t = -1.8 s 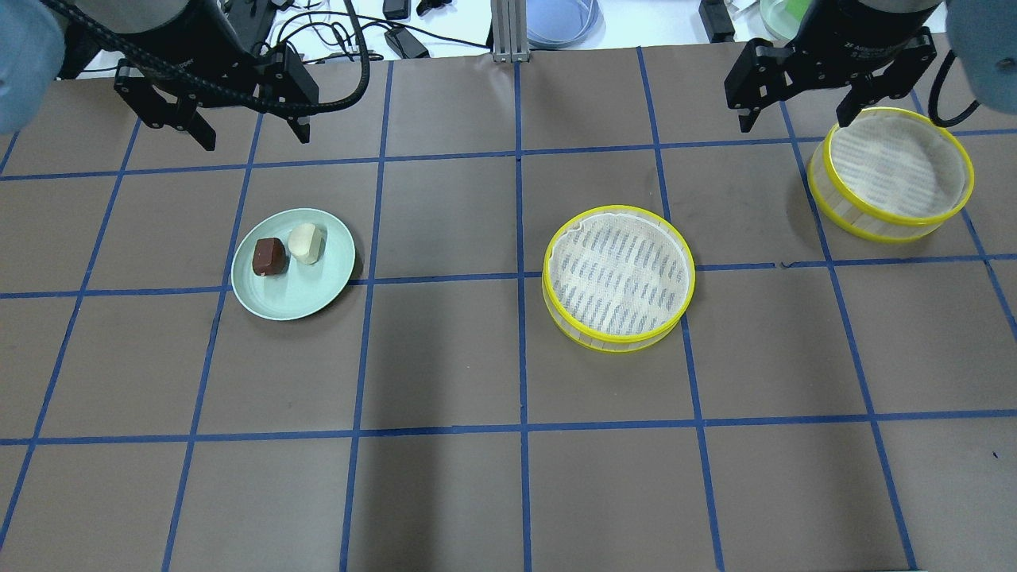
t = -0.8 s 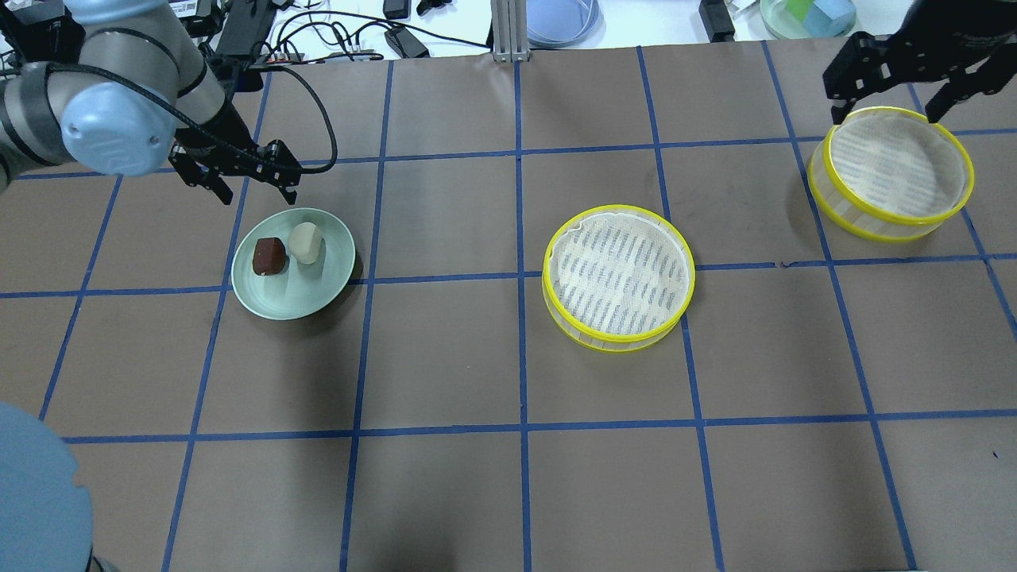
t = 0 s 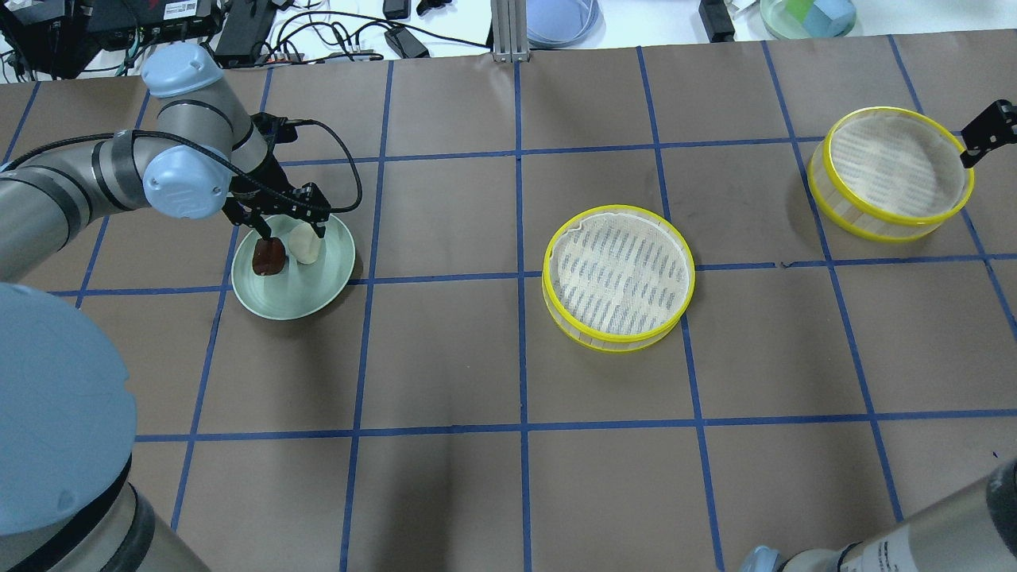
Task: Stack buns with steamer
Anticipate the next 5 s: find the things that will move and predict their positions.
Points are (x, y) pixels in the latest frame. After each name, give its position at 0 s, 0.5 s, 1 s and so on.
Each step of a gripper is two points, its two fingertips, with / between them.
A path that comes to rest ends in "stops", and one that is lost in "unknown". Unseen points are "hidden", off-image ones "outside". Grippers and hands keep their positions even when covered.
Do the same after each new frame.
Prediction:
white bun: (305, 243) (306, 244) (308, 244) (312, 245) (321, 237) (350, 224) (445, 238) (541, 253) hidden hidden (655, 256)
yellow-rimmed steamer tray: (890, 175) (890, 177) (890, 180) (897, 197) (915, 211) (931, 194) (921, 195) (912, 195) (875, 188) (837, 181) (788, 182)
robot's left gripper: (271, 236)/(321, 234) (285, 236)/(330, 234) (299, 243)/(334, 242) (305, 245)/(327, 245) (309, 235)/(312, 235) (334, 215)/(338, 214) (451, 220)/(454, 219) (554, 256)/(557, 255) (591, 270)/(595, 268) (581, 271)/(614, 255) (560, 253)/(614, 228)
robot's right gripper: (968, 161)/outside (939, 182)/(993, 168) (942, 198)/(975, 187) (962, 198)/(968, 197) (985, 182)/(991, 181) (1008, 168)/(1014, 167) (1003, 165)/(1009, 164) (978, 174)/(984, 173) (953, 174)/(960, 173) (921, 168)/(928, 167) (865, 170)/(872, 170)

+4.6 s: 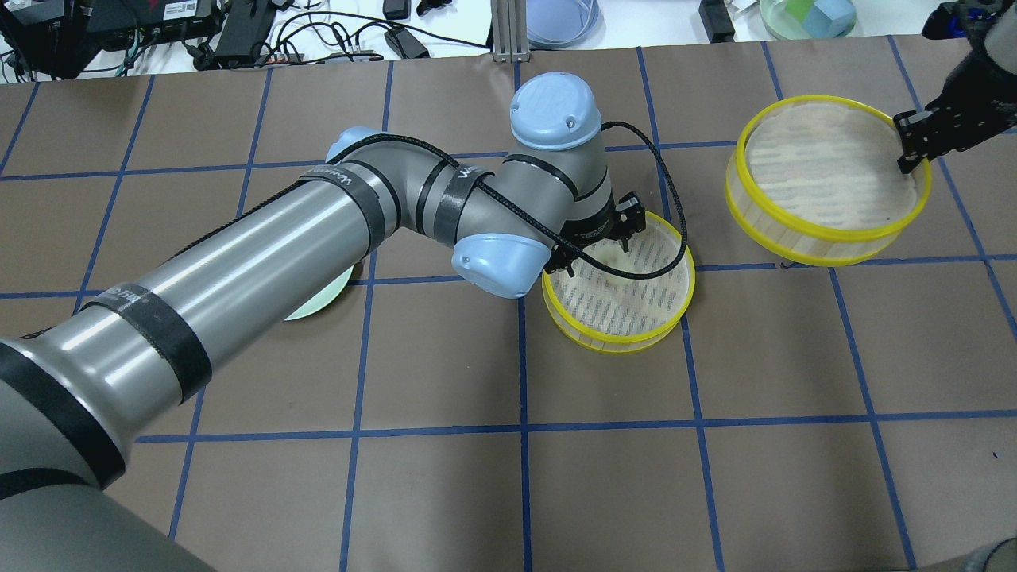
brown bun: hidden hidden hidden (269, 256) (269, 256) (269, 256) (269, 256) (268, 251) (267, 245) (362, 241) (471, 237)
yellow-rimmed steamer tray: (828, 180) (772, 187) (697, 212) (637, 236) (620, 249) (623, 253) (624, 257) stops
robot's left gripper: (575, 269)/(619, 248) (540, 241)/(594, 216) (402, 203)/(463, 185) (285, 201)/(349, 193) (241, 223)/(302, 221) (239, 237)/(295, 235) (252, 255)/(304, 252) (269, 258)/(290, 257) (268, 241)/(276, 241) (330, 210)/(336, 209) (463, 219)/(469, 217)
robot's right gripper: (904, 167)/(911, 166) (853, 174)/(860, 173) (780, 201)/(787, 202) (706, 237)/(713, 237) (692, 244)/(699, 244) (697, 248)/(704, 248) (699, 254)/(705, 254) (698, 261)/(705, 261) (698, 253)/(734, 251) (717, 165)/(797, 160) (729, 117)/(821, 114)

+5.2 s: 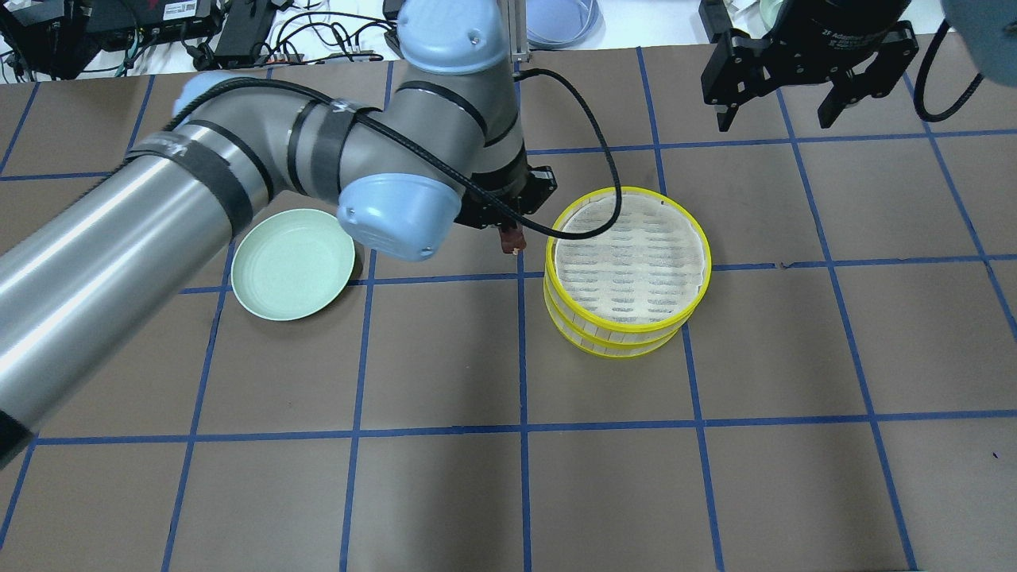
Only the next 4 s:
brown bun: (512, 235) (541, 244) (569, 253) (593, 261) stops
robot's left gripper: (503, 229)/(509, 227) (572, 253)/(578, 251) (578, 258)/(603, 245) (563, 263)/(618, 234) (502, 219)/(566, 196) (335, 158)/(408, 147) (254, 129)/(338, 122) (245, 130)/(330, 124) (242, 129)/(328, 123)

